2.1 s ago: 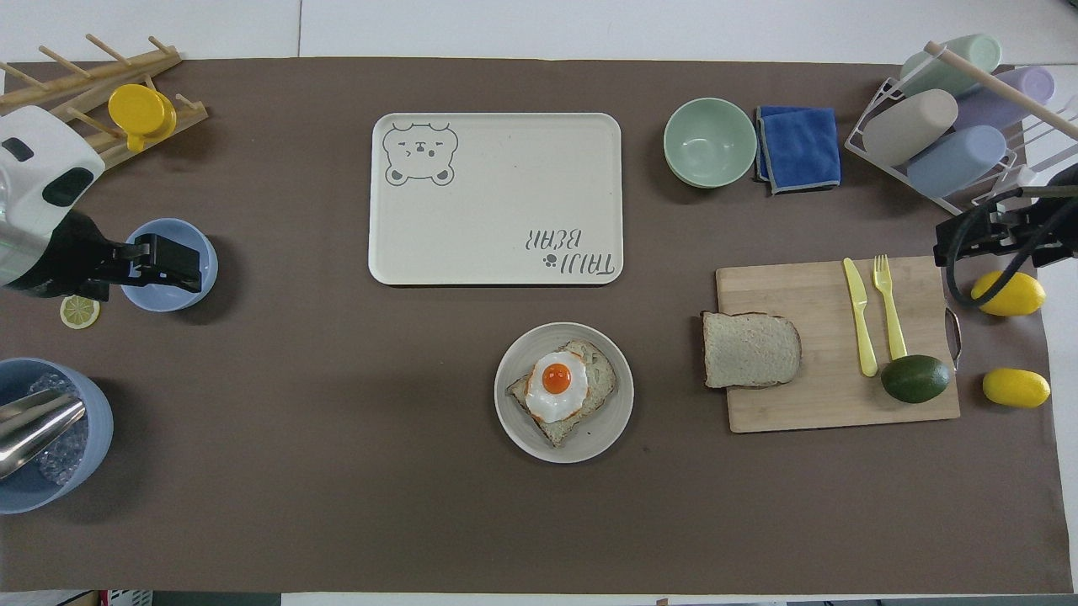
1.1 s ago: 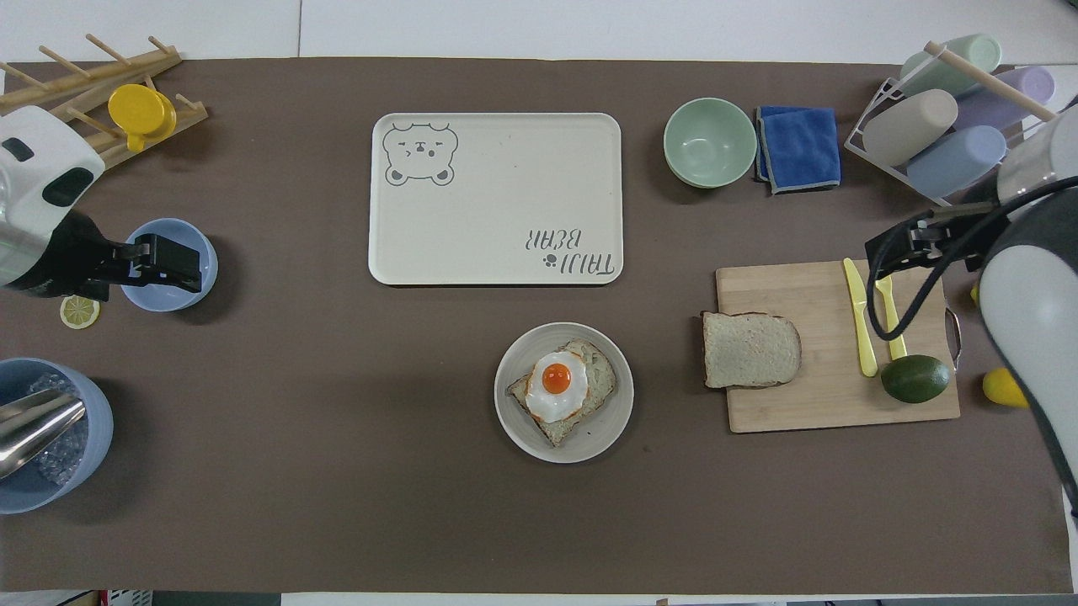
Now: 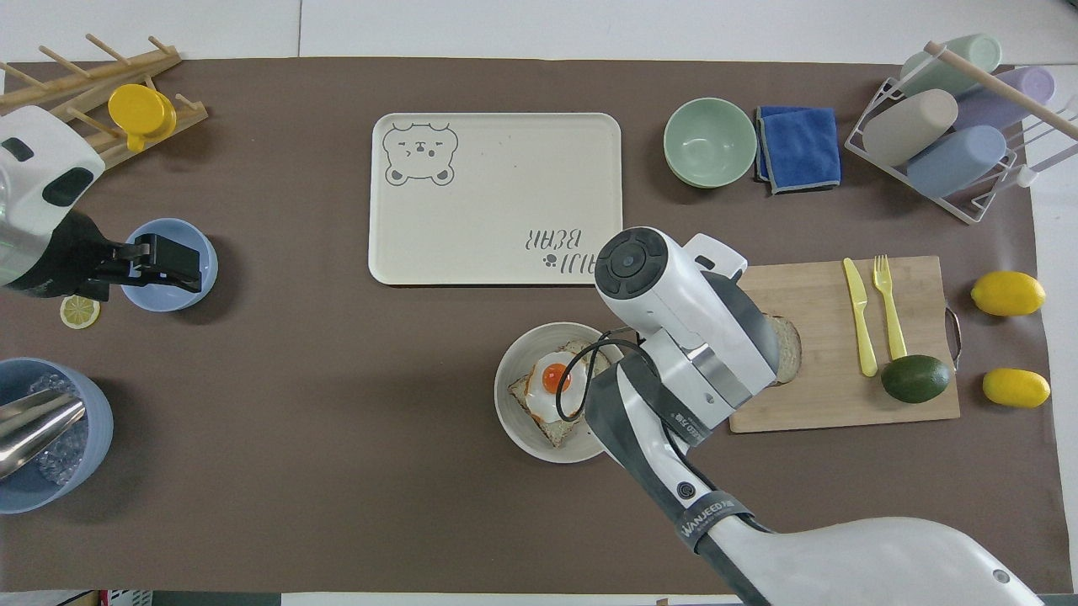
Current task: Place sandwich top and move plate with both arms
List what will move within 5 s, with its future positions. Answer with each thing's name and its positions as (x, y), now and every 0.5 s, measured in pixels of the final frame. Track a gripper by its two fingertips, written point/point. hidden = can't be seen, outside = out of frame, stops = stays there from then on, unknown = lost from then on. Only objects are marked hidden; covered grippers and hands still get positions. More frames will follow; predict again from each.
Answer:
plain bread slice: (751, 350) (751, 350) (751, 350) (754, 348) (716, 341) (618, 364) (584, 376) (566, 384) (565, 384) (561, 382) hidden
robot's right gripper: (739, 337)/(676, 347) (743, 347)/(689, 358) (743, 351)/(693, 361) (735, 357)/(706, 363) (712, 353)/(704, 355) (608, 375)/(603, 377) (560, 389)/(555, 390) (544, 402)/(539, 403) (540, 399)/(535, 400) (540, 388)/(491, 400) (692, 286)/(618, 285)

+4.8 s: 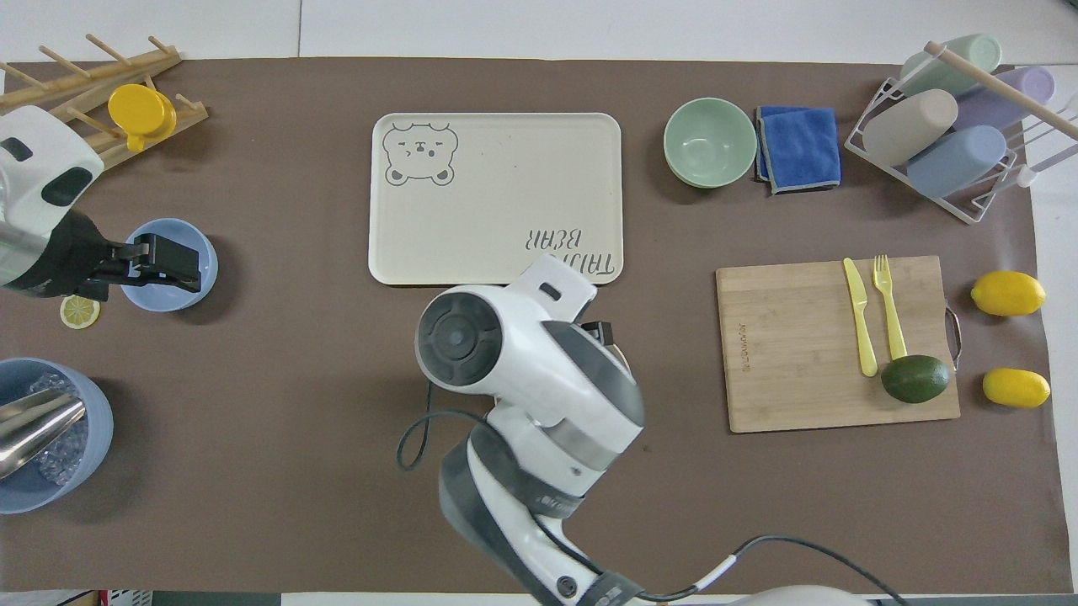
plain bread slice: hidden (561, 382) (561, 382) (561, 382) (561, 382) (561, 382) (561, 382) (568, 396) (574, 406) (544, 332) (516, 229)
round white plate: (564, 392) (564, 392) (564, 392) (564, 392) (564, 392) (564, 392) (564, 392) (566, 407) (568, 415) (541, 347) (516, 247)
bread slice topped with fried egg: hidden (563, 392) (563, 392) (563, 392) (563, 392) (563, 392) (563, 392) (566, 405) (569, 413) (541, 344) (516, 243)
robot's left gripper: (191, 280)/(102, 289) (247, 290)/(163, 300) (413, 362)/(345, 368) (480, 392)/(420, 397) (509, 408)/(456, 412) (516, 408)/(472, 414) (512, 412)/(492, 413) (509, 411)/(497, 411) (504, 409)/(502, 409) (474, 363)/(472, 363) (446, 264)/(444, 265)
robot's right gripper: (589, 335)/(524, 343) (815, 289)/(730, 283) (980, 288)/(886, 288) (1000, 295)/(906, 300) (1011, 298)/(917, 301) (1015, 295)/(922, 298) (1021, 295)/(926, 297) (1022, 296)/(928, 298) (1023, 296)/(928, 298) (1036, 296)/(941, 296) (1037, 295)/(941, 296)

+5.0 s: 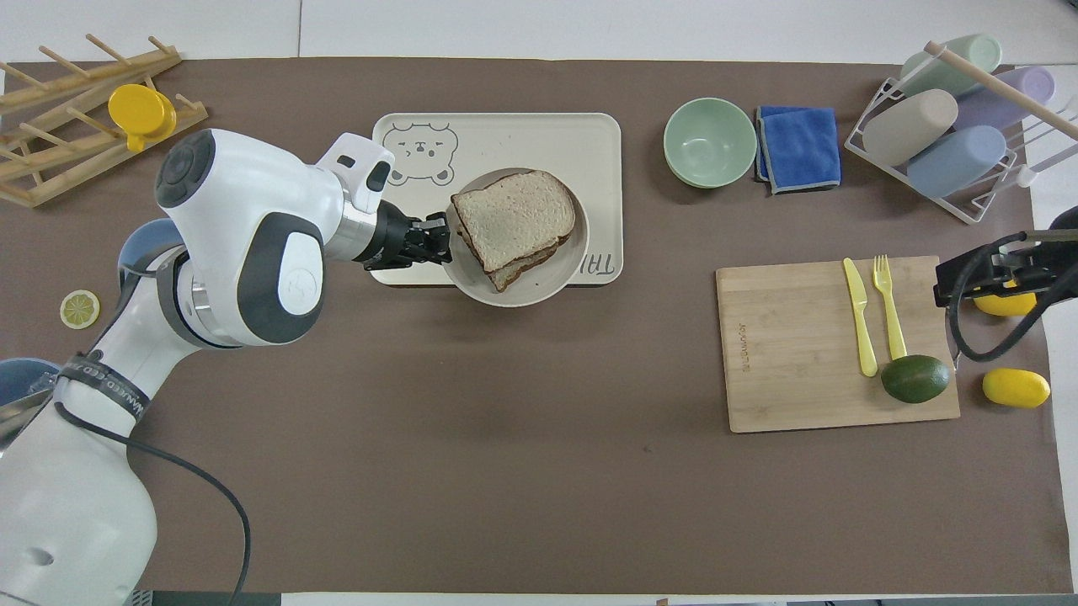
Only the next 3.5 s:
plain bread slice: (514, 219) (495, 175) (487, 174) stops
round white plate: (514, 237) (496, 192) (488, 189) stops
bread slice topped with fried egg: (514, 234) (496, 188) (488, 186) stops
robot's left gripper: (446, 255)/(443, 256) (432, 205)/(431, 206) (426, 204)/(424, 205) (422, 192)/(398, 203) (313, 157)/(251, 181) (236, 201)/(154, 221) (222, 292)/(139, 306) (209, 296)/(121, 305)

